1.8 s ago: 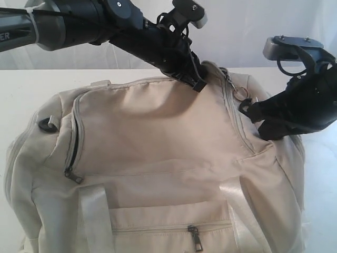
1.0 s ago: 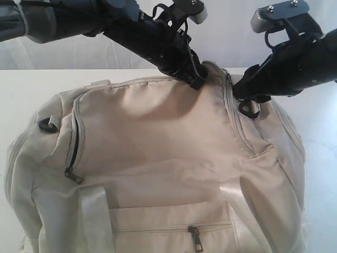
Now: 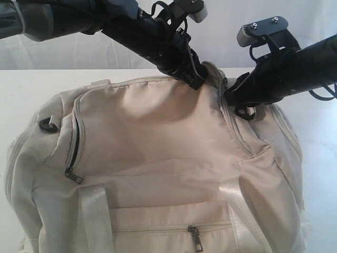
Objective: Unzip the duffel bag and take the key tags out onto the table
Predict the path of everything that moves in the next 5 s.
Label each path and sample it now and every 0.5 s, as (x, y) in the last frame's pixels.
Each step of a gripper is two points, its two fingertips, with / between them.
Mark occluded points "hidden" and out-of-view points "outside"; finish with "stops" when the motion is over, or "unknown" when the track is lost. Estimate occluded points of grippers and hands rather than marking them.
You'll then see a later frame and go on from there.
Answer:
robot's left gripper: (206, 72)/(210, 74) (206, 73)/(209, 75) (205, 72)/(209, 74) (204, 70)/(208, 72) (204, 71)/(208, 73) (203, 74)/(207, 76) (201, 79)/(205, 81) (210, 99)/(213, 101) (220, 240)/(226, 247) outside outside
robot's right gripper: (224, 99)/(238, 93) (232, 91)/(233, 91) (230, 90)/(231, 90) (243, 135)/(243, 135) (265, 162)/(265, 162) (272, 172)/(283, 167) (266, 116)/(295, 108) (267, 111)/(296, 104) (285, 115)/(313, 107) stops

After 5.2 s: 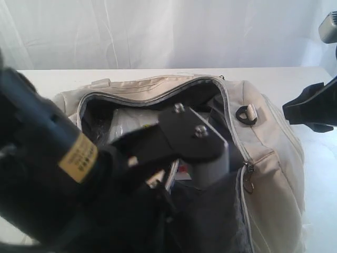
robot's left gripper: outside (184, 134)/(186, 136) (154, 159)/(204, 186) (135, 172)/(139, 175) (79, 238)/(83, 241) outside outside outside (96, 194)/(100, 196) (94, 215)/(97, 217) outside
robot's right gripper: (283, 114)/(312, 108) (277, 112)/(306, 108) (277, 112)/(305, 108) (277, 112)/(305, 108) (277, 113)/(305, 109) (277, 113)/(305, 109) (276, 113)/(305, 109) (275, 112)/(303, 109) (220, 129)/(222, 128) (208, 242)/(208, 242) outside

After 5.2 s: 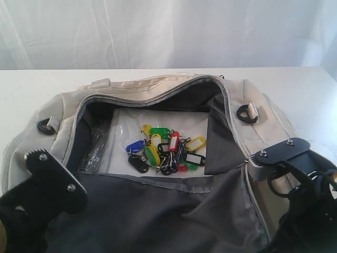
bunch of colourful key tags: (166, 151) (166, 151) (166, 151) (166, 151) (166, 151) (166, 151) (166, 151) (167, 151) (167, 155) (165, 158) (163, 161)
robot's left gripper: outside outside (24, 147)/(26, 149) (66, 157)/(68, 158) (73, 155)/(75, 156) (74, 153)/(76, 154) stops
robot's right gripper: outside (272, 163)/(272, 163) (278, 153)/(278, 153) (243, 143)/(243, 143) (169, 137)/(169, 137) (161, 165)/(165, 145) (167, 181)/(167, 153) (166, 182)/(168, 157) (165, 188)/(163, 172) (167, 183)/(167, 176) (154, 152)/(155, 145)

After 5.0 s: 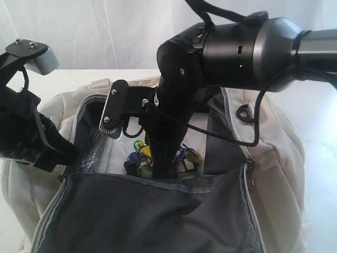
bunch of colourful key tags: (163, 161) (162, 142) (181, 94) (236, 102) (292, 110) (336, 119) (324, 168) (301, 170) (290, 174) (293, 177) (295, 178)
robot's right gripper: (154, 152)/(155, 145) (159, 107)/(161, 100) (183, 45)/(187, 37) outside outside outside (327, 125)/(334, 120) (260, 149)/(265, 144) (243, 156)/(248, 151) (267, 150)/(273, 146) (260, 147)/(281, 135)

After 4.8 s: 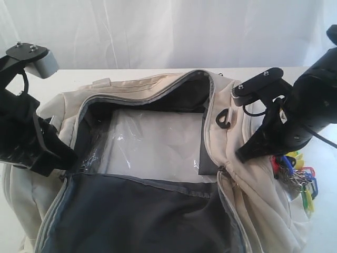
bunch of colourful key tags: (294, 179) (298, 179) (303, 181) (305, 182) stops
robot's left gripper: (74, 158)/(76, 158) (74, 158)/(76, 158) (76, 157)/(77, 158) (76, 137)/(78, 138) outside outside outside outside outside outside outside
robot's right gripper: (264, 151)/(271, 147) (283, 148)/(310, 134) outside outside stops

